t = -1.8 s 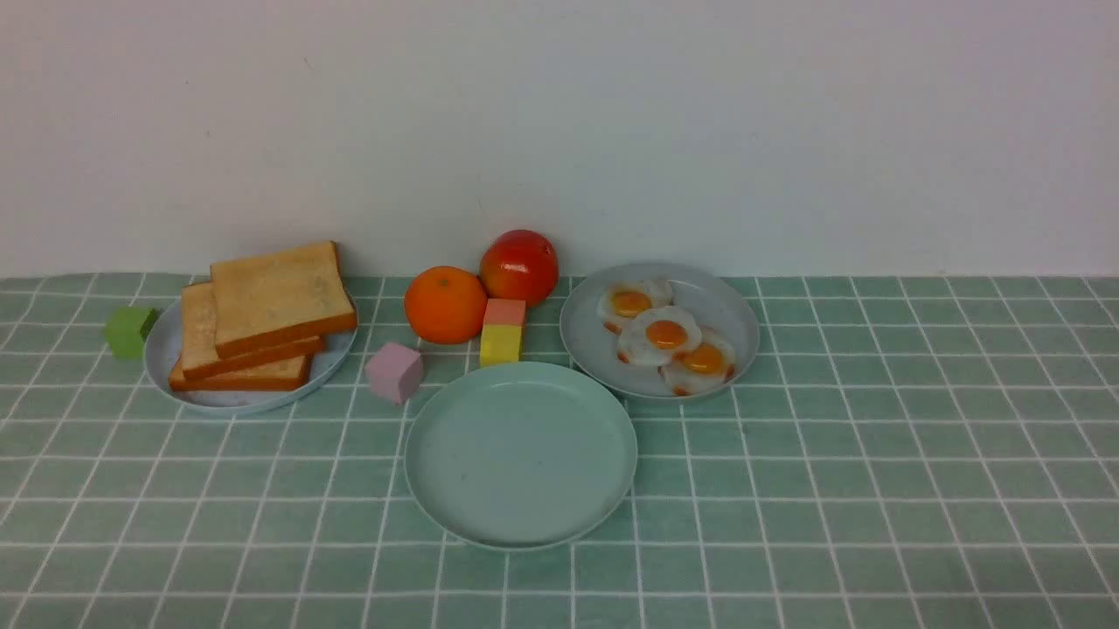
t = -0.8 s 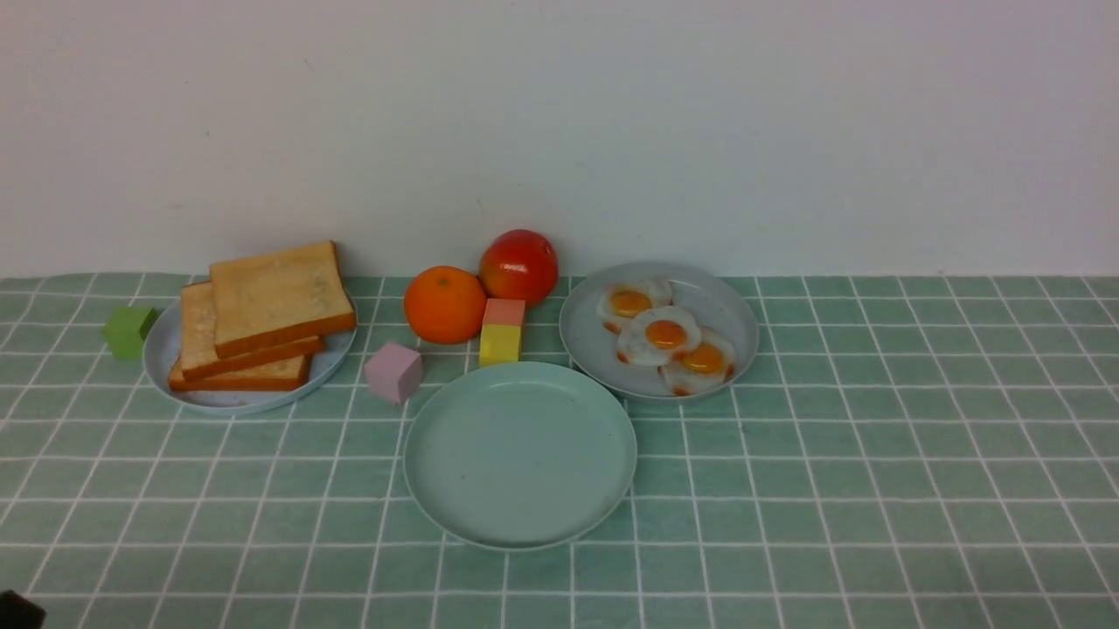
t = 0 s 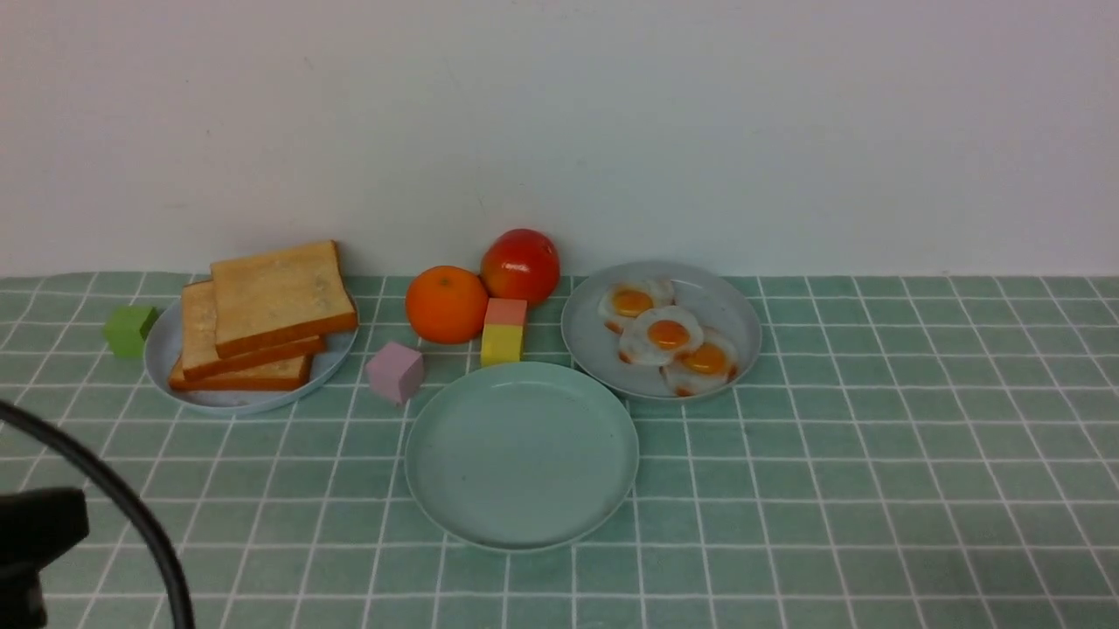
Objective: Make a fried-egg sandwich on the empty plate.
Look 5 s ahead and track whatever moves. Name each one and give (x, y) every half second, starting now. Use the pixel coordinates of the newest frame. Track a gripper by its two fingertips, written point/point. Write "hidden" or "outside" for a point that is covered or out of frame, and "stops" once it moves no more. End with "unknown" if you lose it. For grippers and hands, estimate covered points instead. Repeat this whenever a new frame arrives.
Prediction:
toast slice: (282, 297) (282, 297) (282, 297) (282, 297) (281, 297) (278, 295) (271, 288) (279, 305) (280, 301) (280, 304) (259, 297)
robot's left gripper: (64, 521)/(64, 521) (219, 373)/(220, 373) (232, 326)/(232, 326) (235, 313)/(265, 344) (234, 327)/(255, 358) (243, 338)/(243, 338) (233, 322)/(233, 322) (247, 351)/(248, 352) (239, 313)/(264, 343) (247, 325)/(271, 356) (247, 330)/(250, 334)

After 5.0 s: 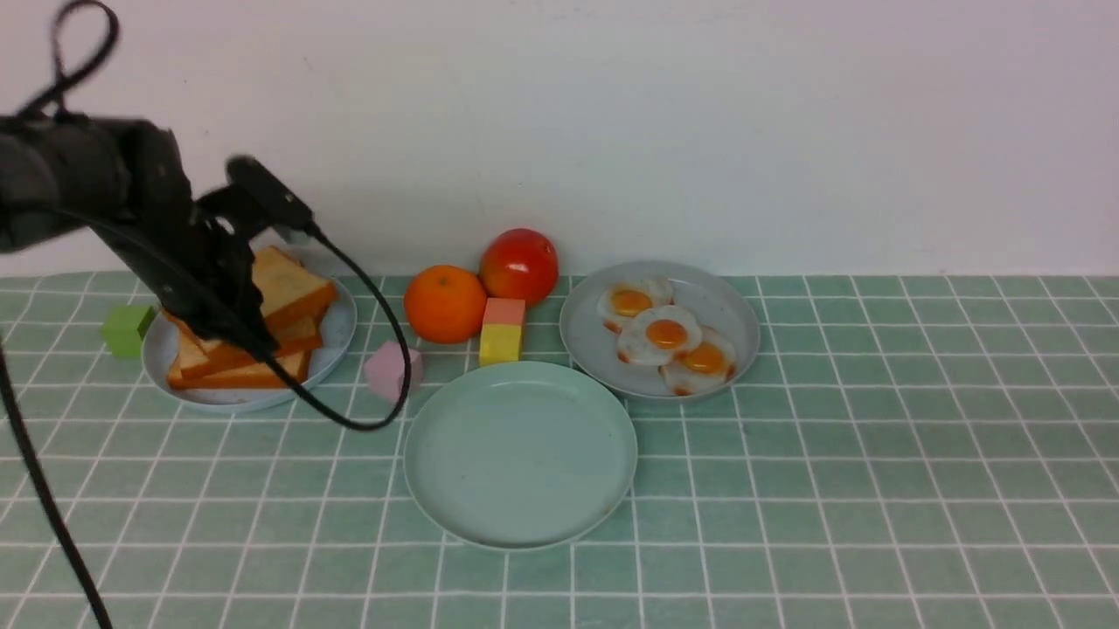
toast slice: (259, 297) (406, 379) (526, 445) (525, 452) stops
robot's left gripper: (247, 330)/(250, 334) (453, 419)/(457, 423) (512, 475)/(515, 480) (507, 458)/(537, 501) (446, 309)/(446, 309) (229, 492)/(229, 492) (215, 504)/(215, 504) (220, 509)/(220, 509) (230, 516)/(230, 516) stops
robot's right gripper: outside outside outside outside (869, 389)/(904, 386) (705, 324)/(733, 322) (674, 286)/(710, 290) (659, 302)/(694, 307) (654, 305)/(688, 310) (662, 316)/(676, 319) (669, 289)/(676, 292)

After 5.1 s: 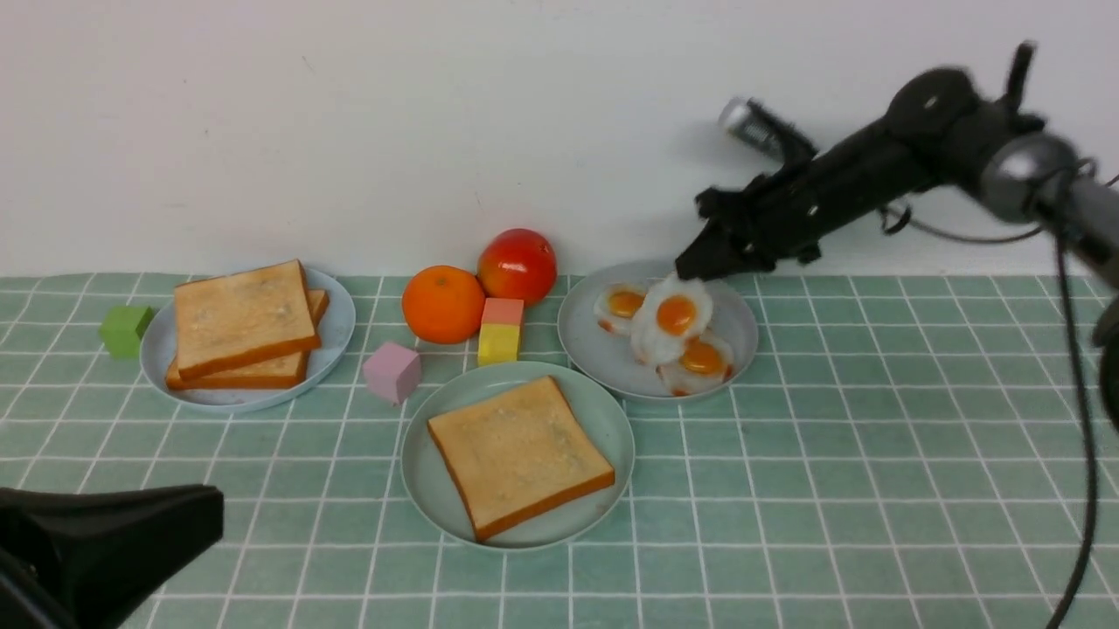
toast slice: (248, 321) (248, 321) (248, 321) (248, 321) (248, 321) (248, 321) (248, 321) (247, 318) (247, 314) (231, 318) (372, 354)
fried egg: (671, 320) (661, 302) (502, 430) (509, 440) (516, 453) stops
robot's left gripper: (212, 512)/(214, 513) (171, 491)/(174, 493) (177, 497)/(183, 500) (178, 497)/(184, 500) (197, 528)/(206, 532) (309, 373)/(309, 373) (199, 357)/(199, 357) (202, 322)/(230, 347) (218, 330)/(242, 360) (220, 334)/(226, 341) (384, 398)/(391, 404)
robot's right gripper: (681, 270)/(687, 272) (667, 236)/(674, 238) (515, 366)/(521, 369) (521, 384)/(532, 390) (633, 325)/(651, 328) (964, 289)/(966, 288) (1075, 399)/(1079, 397) (1065, 360)/(1069, 358) (1052, 332)/(1056, 330) (1050, 332)/(1054, 330) (1050, 352)/(1055, 350)

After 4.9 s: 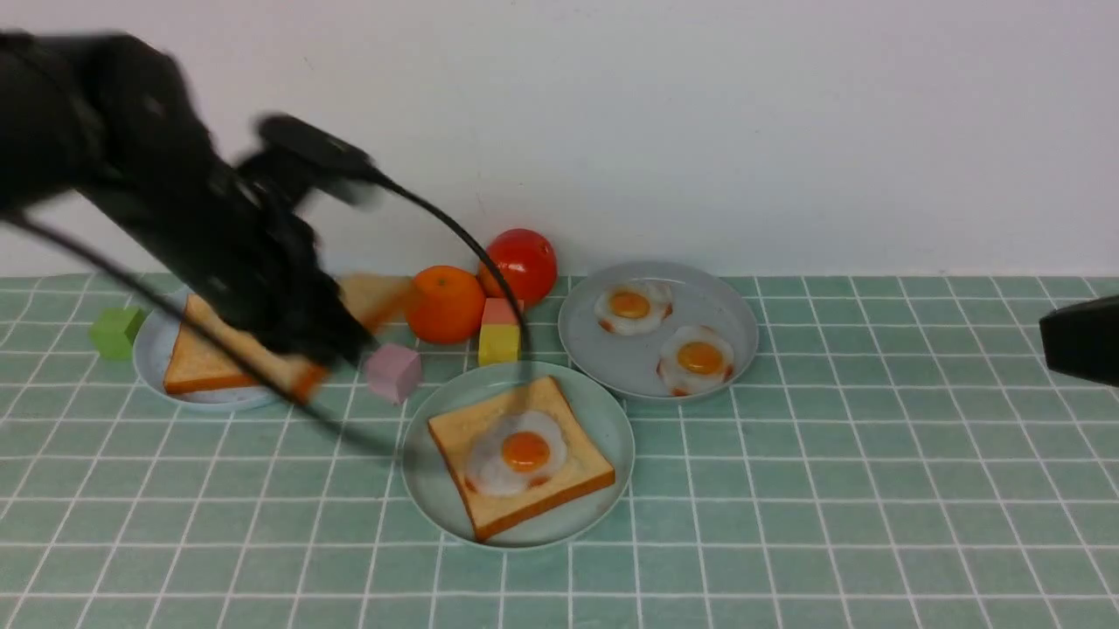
toast slice: (336, 332) (516, 444) stops
robot's left gripper: (330, 348)/(337, 353) (499, 460)/(504, 467) (513, 467)/(520, 479) (513, 462)/(539, 496) (387, 324)/(387, 324) (118, 586)/(118, 586) outside outside stops
robot's right gripper: (1050, 339)/(1054, 337) (1036, 435)/(1042, 431) (1080, 469)/(1085, 464) outside outside outside outside outside outside outside outside

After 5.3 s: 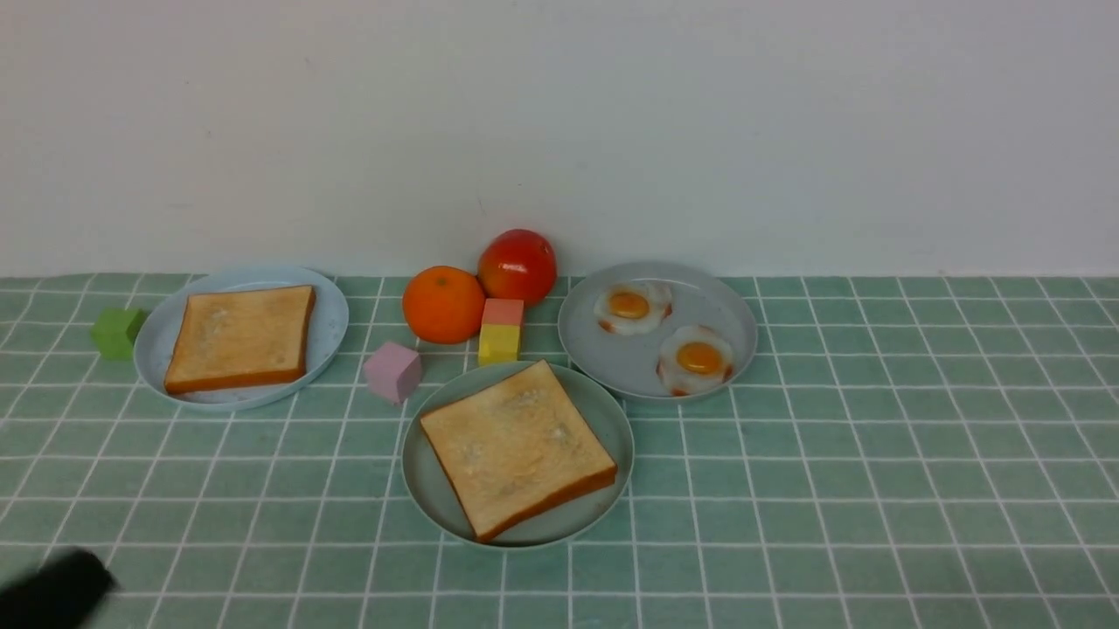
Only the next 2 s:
robot's left gripper: (106, 585)/(106, 585) outside stops

